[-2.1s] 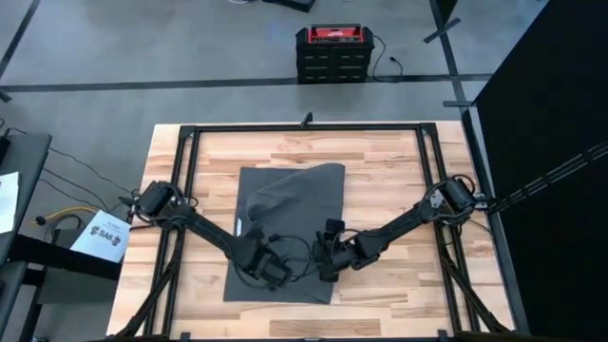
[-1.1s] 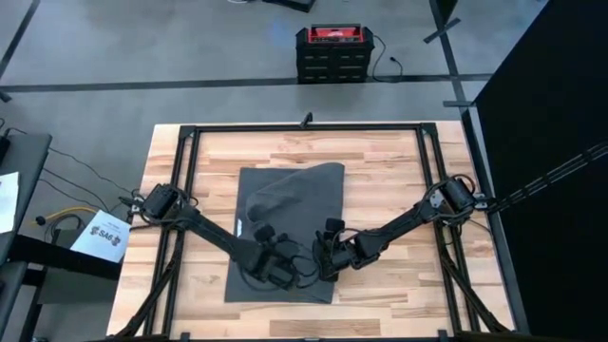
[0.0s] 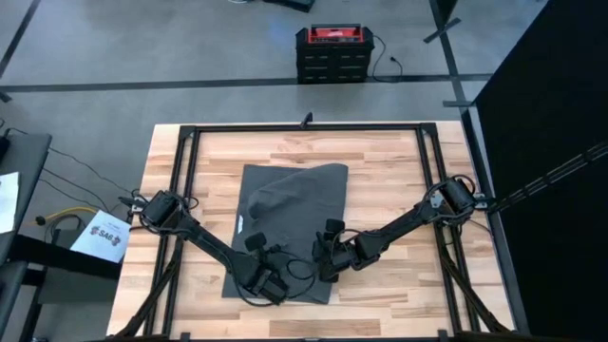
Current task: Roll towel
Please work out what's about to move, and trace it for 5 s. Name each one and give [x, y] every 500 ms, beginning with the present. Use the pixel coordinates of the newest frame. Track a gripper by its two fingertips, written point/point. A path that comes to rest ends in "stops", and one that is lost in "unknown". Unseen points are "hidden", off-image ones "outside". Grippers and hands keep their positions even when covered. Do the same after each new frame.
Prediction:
left gripper: [271, 247]/[280, 254] [269, 245]/[273, 247] [270, 236]/[274, 239] [256, 237]/[265, 246] [255, 241]/[268, 253] [263, 234]/[277, 245] [269, 225]/[277, 232] [262, 232]/[265, 236] [248, 247]/[251, 250] [236, 257]/[239, 260] [229, 262]/[232, 265]
right gripper: [316, 249]/[316, 253] [316, 249]/[316, 253] [316, 249]/[316, 253] [315, 249]/[315, 253] [316, 250]/[316, 253] [316, 250]/[316, 254] [316, 250]/[316, 254] [316, 250]/[316, 254] [316, 250]/[316, 254] [316, 255]/[317, 262] [314, 267]/[318, 279]

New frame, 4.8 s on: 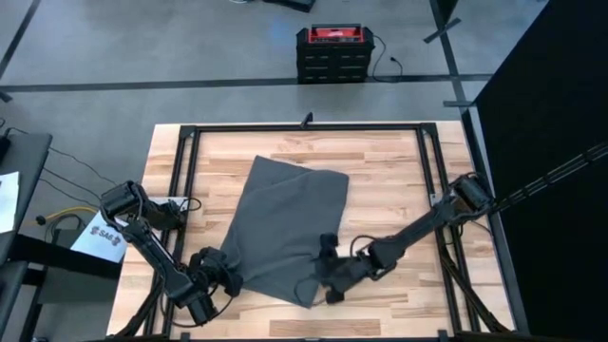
left gripper: [229, 262]/[232, 265] [229, 262]/[232, 265] [230, 260]/[233, 263] [230, 260]/[233, 263] [230, 262]/[233, 265] [230, 264]/[232, 267] [226, 269]/[229, 272] [224, 273]/[227, 276] [222, 274]/[225, 277] [220, 279]/[223, 282] [219, 280]/[223, 283]
right gripper: [315, 260]/[318, 272] [311, 280]/[317, 292] [321, 284]/[327, 297] [313, 287]/[320, 299] [312, 286]/[316, 294] [311, 285]/[312, 289] stops

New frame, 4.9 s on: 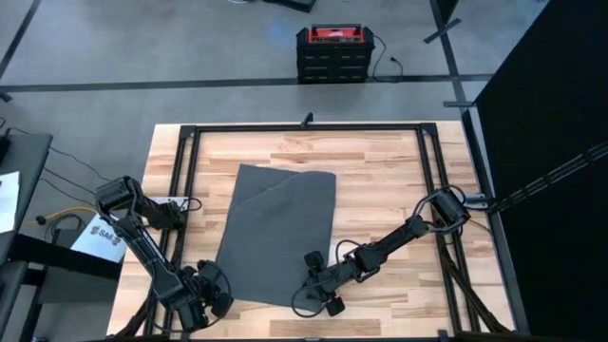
dark gray towel: [275, 237] [275, 237] [275, 237] [275, 237] [275, 237] [273, 239] [271, 241] [269, 242] [269, 242] [272, 243] [295, 248]
left gripper: [219, 280]/[222, 283] [219, 279]/[223, 284] [211, 274]/[219, 287] [215, 276]/[222, 288] [217, 280]/[221, 285] [216, 282]/[219, 286] [214, 285]/[217, 287] [214, 287]/[217, 290] [214, 288]/[217, 291] [214, 285]/[220, 295] [221, 269]/[231, 283]
right gripper: [307, 285]/[309, 289] [307, 285]/[309, 289] [307, 284]/[310, 290] [307, 282]/[313, 294] [308, 284]/[311, 290] [308, 284]/[310, 289] [308, 285]/[310, 289] [310, 283]/[312, 287] [309, 281]/[312, 287] [314, 283]/[316, 288] [336, 279]/[340, 288]

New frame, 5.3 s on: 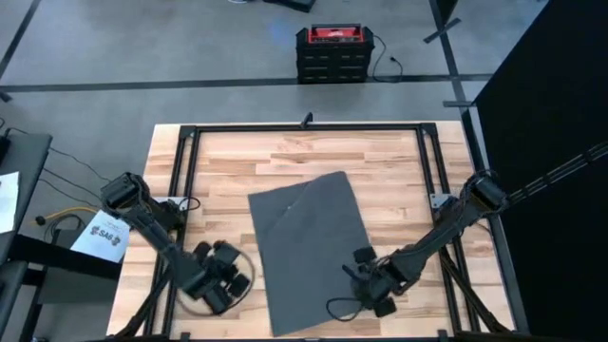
left gripper: [229, 255]/[240, 269] [269, 220]/[273, 235] [285, 206]/[286, 221] [286, 204]/[289, 216] [288, 204]/[291, 212] [292, 215]/[293, 219] [294, 234]/[295, 238] [297, 253]/[298, 256] [286, 238]/[288, 245] [272, 215]/[275, 226] [267, 202]/[270, 213]
right gripper: [356, 275]/[361, 288] [332, 254]/[338, 270] [322, 239]/[328, 255] [318, 234]/[324, 250] [318, 234]/[324, 250] [320, 235]/[326, 251] [324, 236]/[330, 252] [328, 237]/[334, 253] [320, 224]/[324, 241] [309, 207]/[311, 225] [303, 203]/[304, 221]

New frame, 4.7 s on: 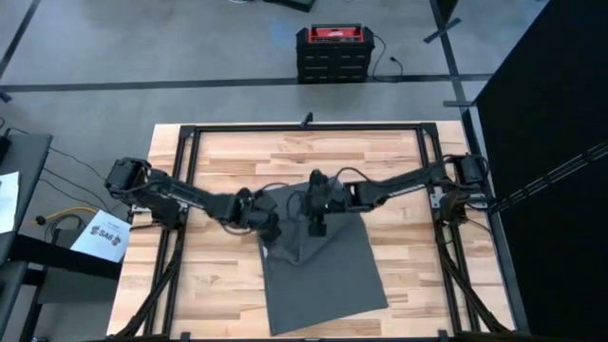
dark gray towel: [316, 254] [314, 251] [312, 249] [309, 249] [309, 249] [309, 249] [308, 248] [307, 248] [307, 247] [307, 244] [305, 241]
left gripper: [267, 205]/[270, 219] [267, 199]/[269, 209] [267, 193]/[269, 199] [265, 190]/[267, 194] [265, 189]/[267, 194] [266, 190]/[268, 195] [265, 190]/[267, 195] [261, 189]/[263, 194] [255, 185]/[257, 191] [252, 194]/[255, 201] [267, 201]/[269, 207]
right gripper: [305, 200]/[306, 219] [302, 205]/[303, 222] [298, 210]/[300, 226] [305, 211]/[306, 232] [303, 204]/[304, 227] [299, 201]/[301, 219] [299, 218]/[301, 226] [296, 217]/[298, 221] [287, 202]/[289, 206] [279, 179]/[281, 183] [278, 175]/[280, 179]

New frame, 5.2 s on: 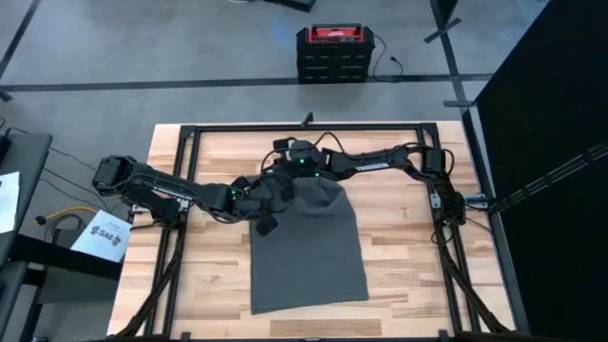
dark gray towel: [305, 240] [304, 242] [304, 242] [303, 242] [303, 242] [303, 242] [302, 242] [302, 242] [297, 245] [294, 245] [292, 244]
left gripper: [273, 204]/[275, 209] [269, 206]/[270, 210] [265, 208]/[267, 213] [259, 210]/[260, 215] [256, 211]/[257, 216] [255, 212]/[257, 217] [254, 212]/[256, 217] [254, 213]/[256, 218] [247, 216]/[249, 221] [246, 207]/[248, 212] [247, 196]/[249, 201]
right gripper: [277, 174]/[279, 178] [271, 173]/[272, 177] [265, 172]/[268, 180] [272, 168]/[276, 181] [297, 170]/[302, 184] [312, 173]/[316, 184] [315, 172]/[318, 179] [317, 170]/[319, 174] [314, 169]/[316, 173] stops

